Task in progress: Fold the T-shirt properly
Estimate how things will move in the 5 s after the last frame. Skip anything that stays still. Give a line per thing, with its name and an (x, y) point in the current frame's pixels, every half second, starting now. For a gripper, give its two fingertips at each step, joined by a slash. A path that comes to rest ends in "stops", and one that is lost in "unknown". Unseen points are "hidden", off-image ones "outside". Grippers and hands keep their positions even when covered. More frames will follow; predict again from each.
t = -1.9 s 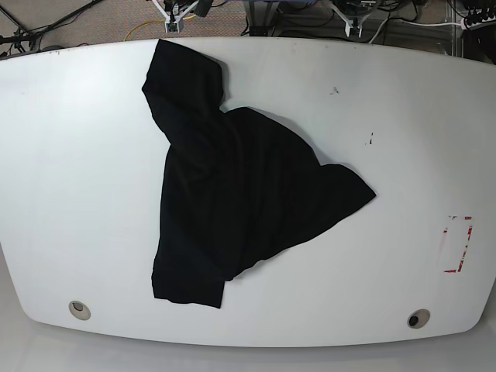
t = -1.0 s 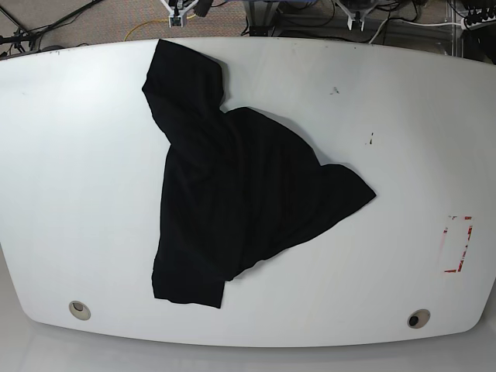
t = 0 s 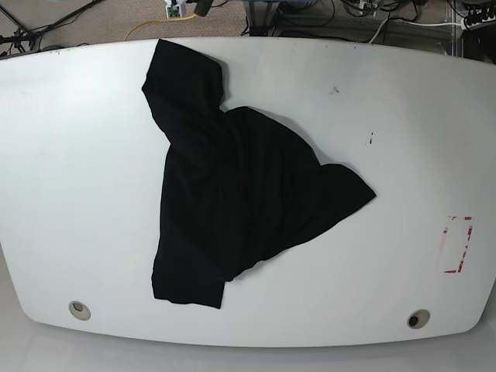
robot's left gripper: (360, 6)/(353, 5) (383, 8)/(376, 6) (390, 26)/(382, 24) (390, 57)/(382, 55) (396, 71)/(369, 67) (399, 100)/(371, 97) (400, 107)/(372, 104) (400, 107)/(372, 104) (400, 114)/(372, 111) (402, 116)/(374, 113) (403, 123)/(374, 120)
robot's right gripper: (196, 4)/(191, 4) outside outside (160, 43)/(146, 44) (160, 93)/(137, 97) (200, 129)/(178, 138) (227, 140)/(206, 152) (220, 141)/(201, 151) (237, 147)/(217, 158) (235, 153)/(216, 164) (226, 155)/(225, 155)

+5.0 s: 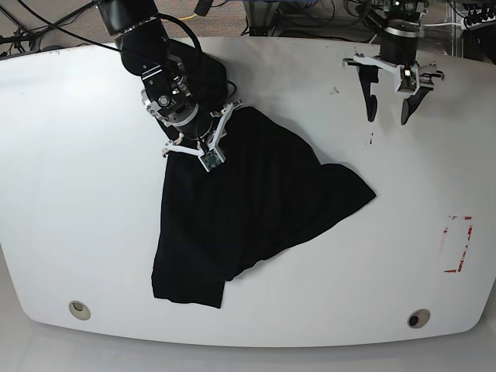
black printed T-shirt: (234, 184) (234, 184) (233, 184) (231, 183) (230, 183) (228, 183) (225, 188) (222, 195) (224, 198) (236, 178) (248, 159)
robot's left gripper: (403, 123)/(374, 120) (409, 152)/(382, 153) (405, 180)/(379, 182) (392, 176)/(368, 179) (375, 189)/(352, 191) (366, 205)/(344, 209) (347, 212)/(346, 212) (379, 230)/(378, 230) (409, 209)/(408, 209) (418, 155)/(417, 155) (442, 132)/(441, 133)
robot's right gripper: (226, 155)/(225, 155) (208, 163)/(207, 163) (197, 180)/(196, 180) (169, 194)/(168, 194) (168, 197)/(167, 198) (164, 198)/(163, 198) (131, 207)/(130, 207) (94, 234)/(93, 234) (67, 210)/(67, 209) (78, 166)/(77, 165) (89, 143)/(88, 142)

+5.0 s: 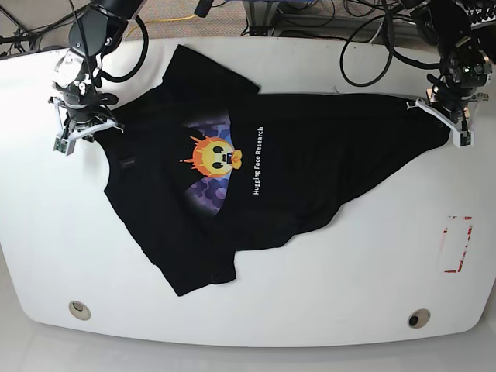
black printed T-shirt: (248, 159) (258, 205) (267, 251) (275, 280) (273, 239) (273, 195) (277, 158) (280, 139) (283, 129) stops
robot's left gripper: (442, 132)/(441, 133) (453, 201)/(452, 201) (475, 299)/(474, 299) outside (485, 304)/(483, 304) (459, 193)/(458, 193) (448, 118)/(447, 118) (445, 101)/(444, 101) (458, 101)/(430, 94) (488, 122)/(458, 120) outside/(474, 128)
robot's right gripper: (89, 143)/(88, 142) (83, 187)/(82, 186) (68, 255)/(67, 255) (50, 330)/(49, 330) (62, 292)/(61, 292) (92, 205)/(91, 205) (96, 141)/(95, 141) (104, 112)/(103, 112) (121, 116)/(97, 115) (127, 164)/(105, 160) (127, 183)/(108, 179)

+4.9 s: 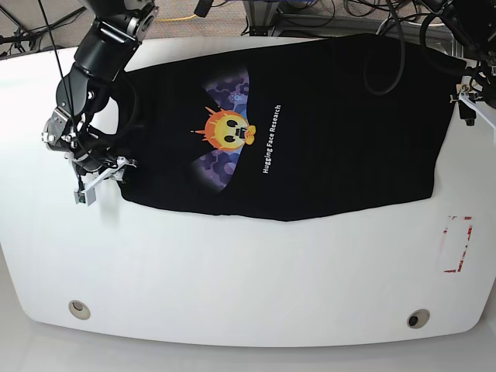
black printed T-shirt: (284, 129) (284, 129) (286, 128) (287, 128) (288, 126) (290, 122) (290, 130) (285, 182) (280, 234) (275, 318) (267, 256)
robot's left gripper: outside/(473, 128) outside/(479, 150) (487, 180)/(460, 184) (446, 191)/(421, 194) (435, 185)/(410, 187) (430, 169)/(414, 169) (423, 168)/(421, 168) (435, 197)/(434, 197) (441, 270)/(439, 269) (488, 353)/(486, 353) (450, 286)/(448, 286)
robot's right gripper: (126, 183)/(106, 179) (138, 187)/(119, 184) (141, 186)/(139, 186) (141, 186)/(140, 186) (141, 186)/(140, 186) (141, 186)/(140, 186) (142, 186)/(141, 186) (128, 205)/(127, 205) (105, 272)/(104, 272) (64, 360)/(63, 360) (74, 289)/(73, 290)

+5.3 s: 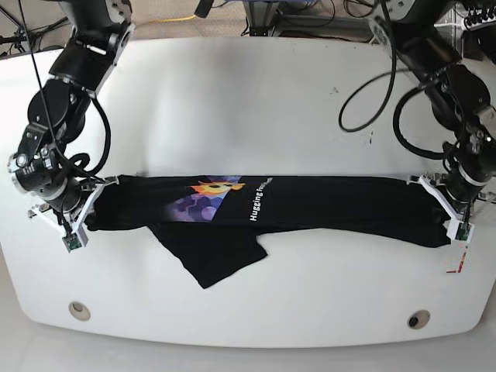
black printed T-shirt: (262, 212) (265, 172) (273, 147) (273, 146) (273, 146) (271, 149) (268, 153) (265, 157) (259, 157) (252, 157) (251, 157)
robot's left gripper: (436, 231)/(435, 230) (434, 151)/(433, 150) (448, 121)/(428, 116) (461, 96)/(438, 92) (453, 106)/(430, 103) (434, 127)/(413, 123) (439, 138)/(418, 133) (446, 138)/(424, 132) (446, 147)/(423, 140) (437, 149)/(414, 143) (438, 148)/(414, 141)
robot's right gripper: (92, 226)/(90, 226) (107, 154)/(106, 154) (127, 121)/(109, 127) (131, 99)/(113, 105) (125, 123)/(106, 128) (132, 134)/(114, 137) (144, 173)/(133, 174) (148, 178)/(136, 179) (134, 173)/(122, 175) (136, 159)/(113, 165) (137, 149)/(116, 155)

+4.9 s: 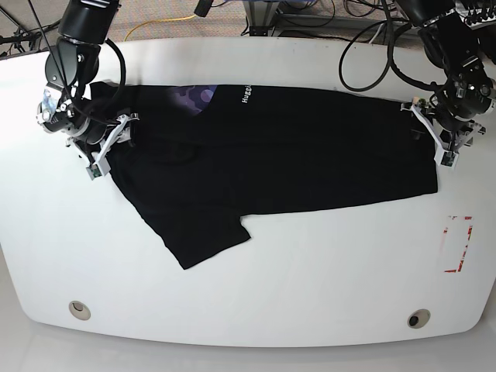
black printed T-shirt: (251, 157) (251, 157) (252, 157) (253, 157) (252, 156) (252, 156) (253, 156) (256, 156) (267, 147) (270, 145) (272, 142)
robot's left gripper: (438, 148)/(415, 142) (438, 148)/(414, 141) (438, 148)/(415, 141) (440, 148)/(416, 141) (444, 154)/(420, 149) (425, 155)/(403, 150) (412, 156)/(411, 155) (435, 154)/(434, 154) (462, 130)/(460, 130) (478, 125)/(460, 123) (486, 134)/(463, 131)
robot's right gripper: (138, 146)/(115, 153) (131, 150)/(124, 153) (125, 151)/(124, 151) (135, 124)/(134, 124) (131, 114)/(131, 114) (133, 116)/(133, 116) (134, 118)/(134, 119) (134, 120)/(134, 120) (136, 118)/(135, 119) (135, 118)/(132, 119) (149, 109)/(130, 117)

